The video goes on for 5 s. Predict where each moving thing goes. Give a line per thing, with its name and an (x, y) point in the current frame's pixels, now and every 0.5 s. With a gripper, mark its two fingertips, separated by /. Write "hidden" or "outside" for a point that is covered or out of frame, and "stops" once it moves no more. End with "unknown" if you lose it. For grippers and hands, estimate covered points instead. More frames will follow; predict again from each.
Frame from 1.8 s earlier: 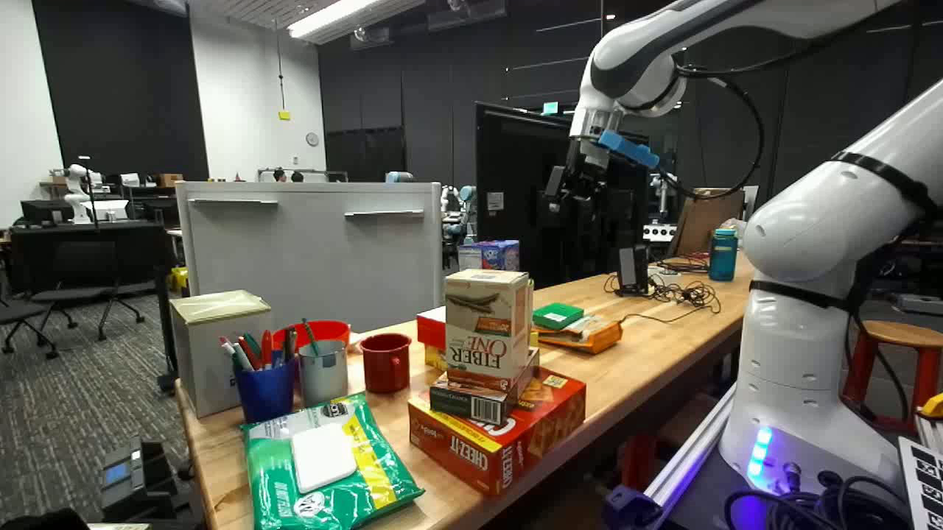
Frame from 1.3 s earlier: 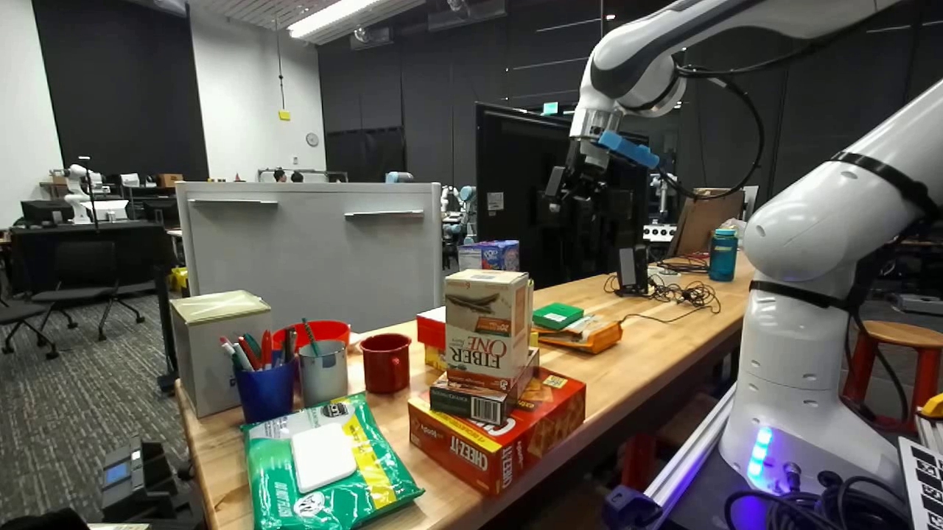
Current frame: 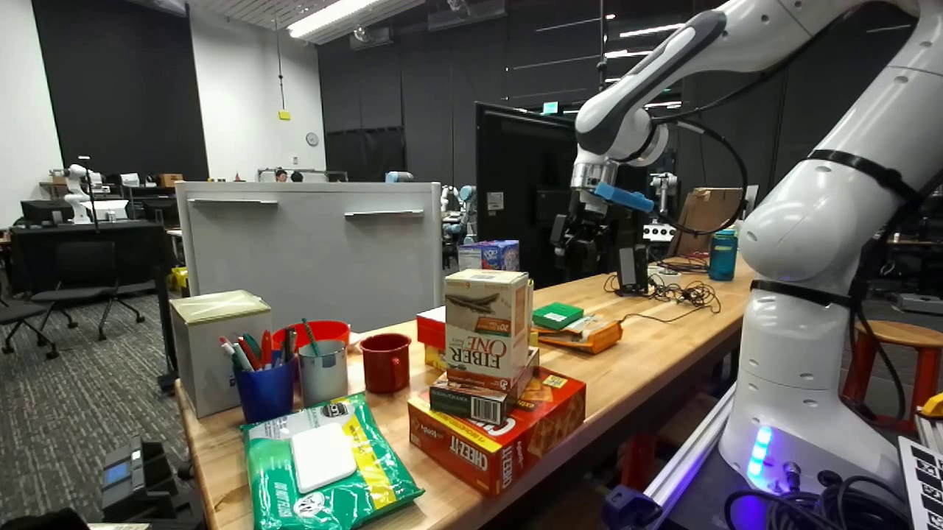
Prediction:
gripper: (588, 272)/(561, 268) (595, 279)/(570, 278) (585, 288)/(561, 293) (577, 290)/(546, 294) (571, 300)/(534, 301) (580, 299)/(543, 298) (582, 303)/(545, 301) (573, 306)/(538, 302) (568, 308)/(533, 304) (565, 313)/(531, 309) (569, 316)/(537, 313)

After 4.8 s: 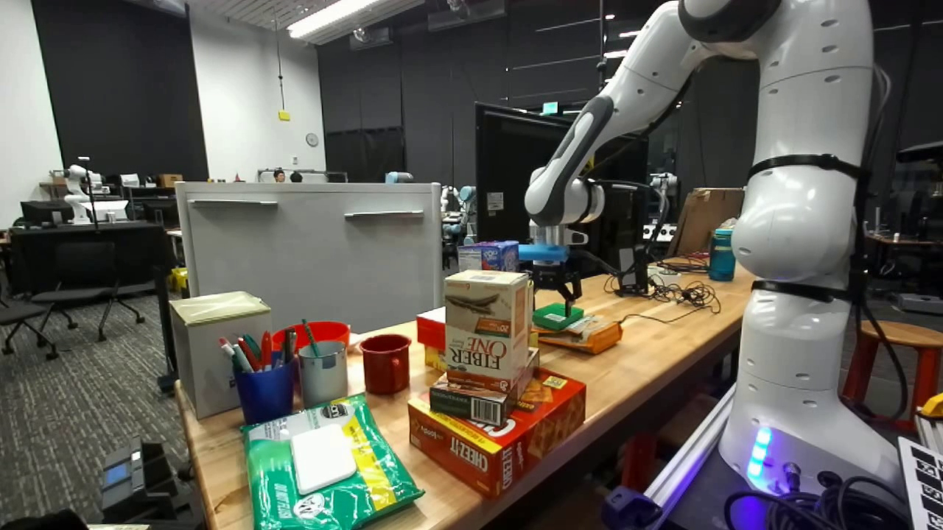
small green box: (557, 315) (559, 315) (562, 315) (564, 314) (566, 299) (565, 280) (568, 265) (558, 252) (546, 248) (536, 251) (535, 255)
gripper: (567, 316)/(534, 312) (573, 317)/(541, 314) (576, 322)/(546, 319) (577, 321)/(547, 319) (578, 308)/(548, 304) (575, 288)/(546, 280) (580, 272)/(552, 261) (565, 260)/(541, 245) (547, 255)/(530, 238) (534, 254)/(523, 237) (530, 258)/(525, 241)

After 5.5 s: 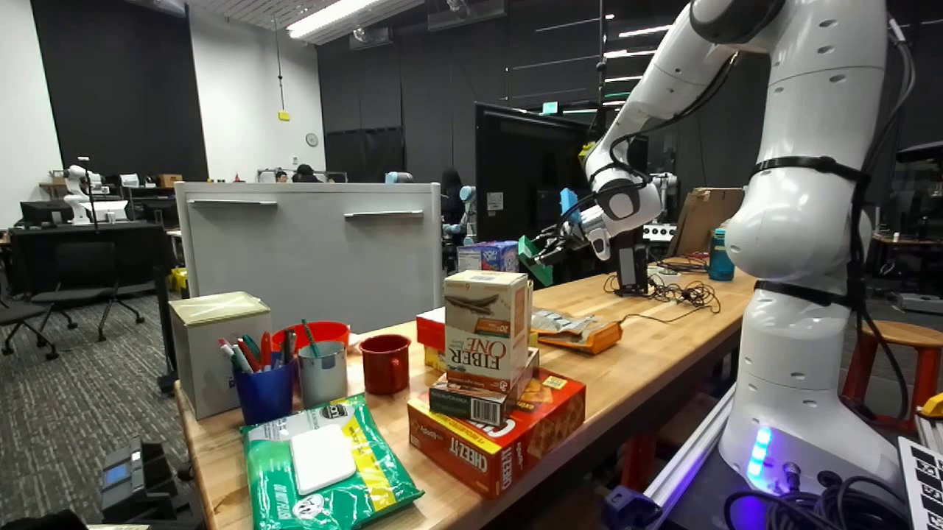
small green box: (535, 261) (533, 258) (531, 259) (529, 260) (528, 262) (528, 262) (531, 261) (533, 260) (532, 259) (532, 268) (532, 282)

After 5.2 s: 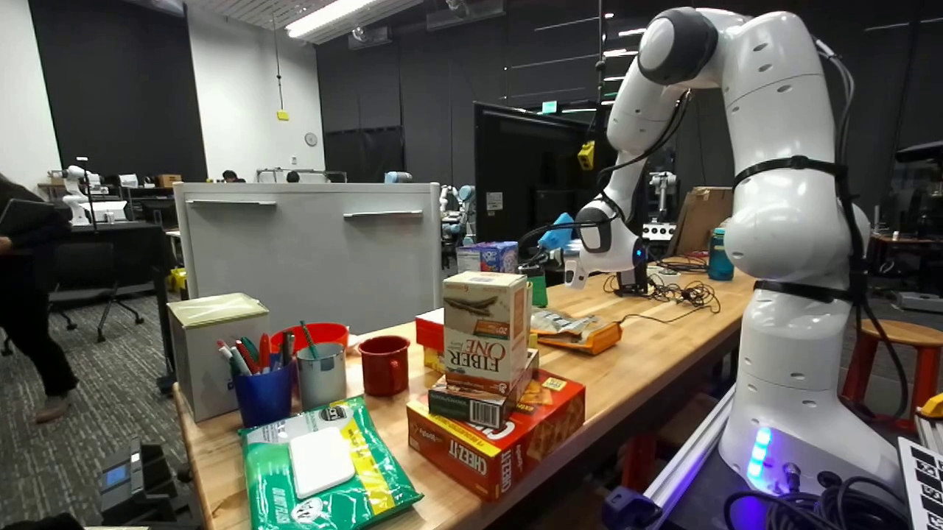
small green box: (532, 287) (517, 303) stops
gripper: (514, 266)/(528, 250) (491, 265)/(496, 241) (513, 270)/(503, 243) (529, 300)/(505, 273) (559, 309)/(528, 287) (562, 302)/(528, 282) (550, 291)/(515, 273) (540, 280)/(506, 264) (536, 283)/(502, 269) (538, 291)/(503, 279) (537, 291)/(502, 279)

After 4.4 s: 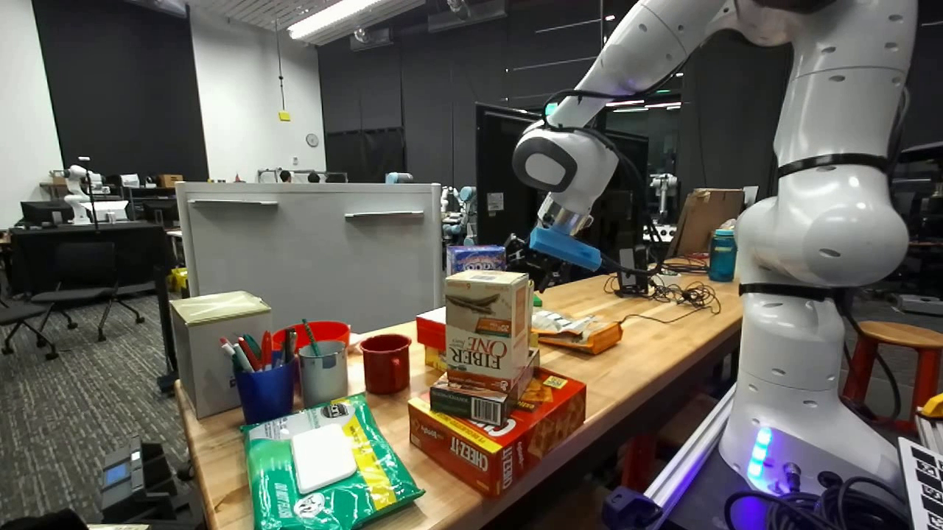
gripper: (537, 290)/(503, 278) (537, 291)/(502, 279) (537, 291)/(502, 279) (544, 287)/(510, 275) (568, 284)/(535, 270) (594, 301)/(561, 286) (609, 312)/(577, 297) (608, 314)/(575, 298) (605, 316)/(574, 301) (596, 327)/(568, 313) (577, 309)/(567, 303)

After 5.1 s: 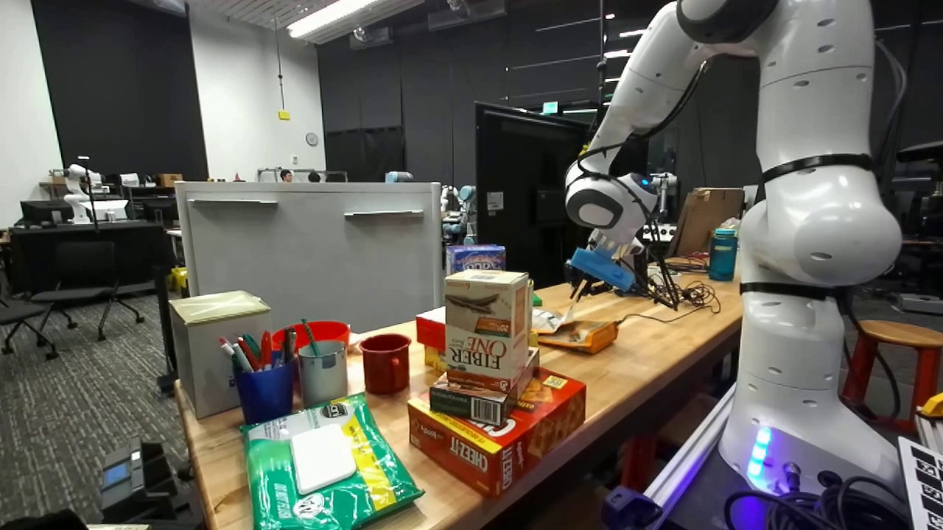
white and yellow snack pouch: (548, 317) (539, 298) (522, 281) (522, 270) (521, 276) (519, 281) stops
gripper: (576, 300)/(570, 298) (567, 265)/(566, 265) (540, 248)/(539, 247) (516, 223)/(515, 222) (521, 226)/(521, 226) (523, 235)/(523, 235) (515, 236)/(515, 236) stops

